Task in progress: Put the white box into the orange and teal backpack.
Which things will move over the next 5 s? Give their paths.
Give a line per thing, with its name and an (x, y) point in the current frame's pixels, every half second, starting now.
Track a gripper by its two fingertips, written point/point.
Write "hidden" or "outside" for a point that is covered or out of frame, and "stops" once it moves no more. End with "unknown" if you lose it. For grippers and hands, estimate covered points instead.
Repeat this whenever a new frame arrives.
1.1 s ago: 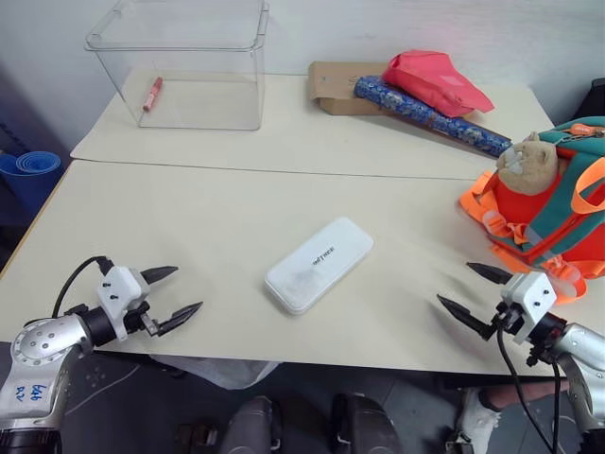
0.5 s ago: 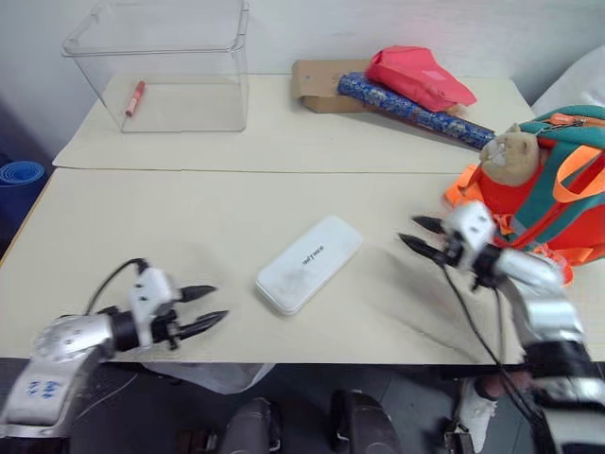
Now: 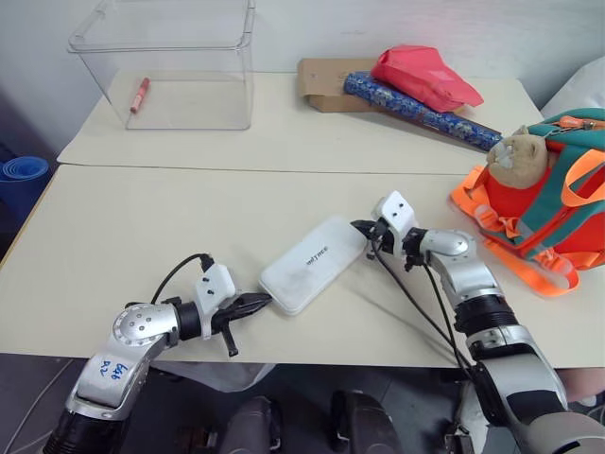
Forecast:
white box: (314, 265) (330, 269) (337, 274) (332, 273) (325, 263) (313, 247) (319, 256) (295, 255) (250, 229) (233, 199) hidden
orange and teal backpack: (544, 197) (546, 199) (553, 204) (555, 207) (557, 209) (555, 207) (551, 201) (539, 197) (489, 218) (444, 247) (448, 243)
tan plush keychain: (517, 160) (520, 161) (531, 166) (534, 167) (538, 170) (536, 168) (528, 162) (492, 161) (410, 201) (376, 252) (384, 250)
left gripper: (271, 296)/(272, 299) (270, 271)/(270, 274) (246, 268)/(257, 281) (282, 270)/(291, 266) (292, 262)/(300, 259) (291, 249)/(296, 254) (292, 256)/(297, 268) (271, 255)/(276, 266) (230, 232)/(236, 242) (248, 208)/(253, 217) (339, 209)/(343, 219)
right gripper: (352, 221)/(350, 223) (387, 260)/(387, 264) (400, 285)/(399, 288) (390, 272)/(389, 276) (424, 276)/(414, 285) (483, 287)/(458, 304) (571, 247)/(536, 259) (492, 194)/(468, 211) (429, 238)/(412, 259) (427, 292)/(418, 316) (426, 285)/(417, 306)

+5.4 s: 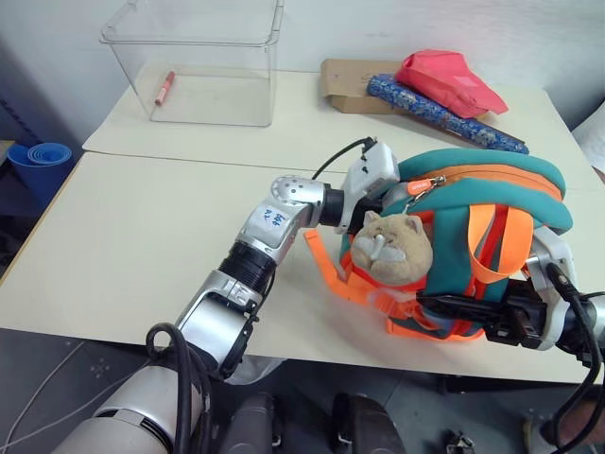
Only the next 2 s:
orange and teal backpack: (452, 240) (448, 231) (443, 225) (439, 223) (436, 228)
tan plush keychain: (391, 248) (384, 236) (374, 223) (347, 194) (313, 217)
left gripper: (412, 210)/(414, 221) (376, 211)/(375, 251) (359, 200)/(367, 253) (333, 178)/(339, 208) (306, 206)/(308, 224)
right gripper: (425, 280)/(416, 298) (415, 263)/(405, 280) (408, 253)/(398, 268) (414, 253)/(404, 267) (437, 254)/(427, 264)

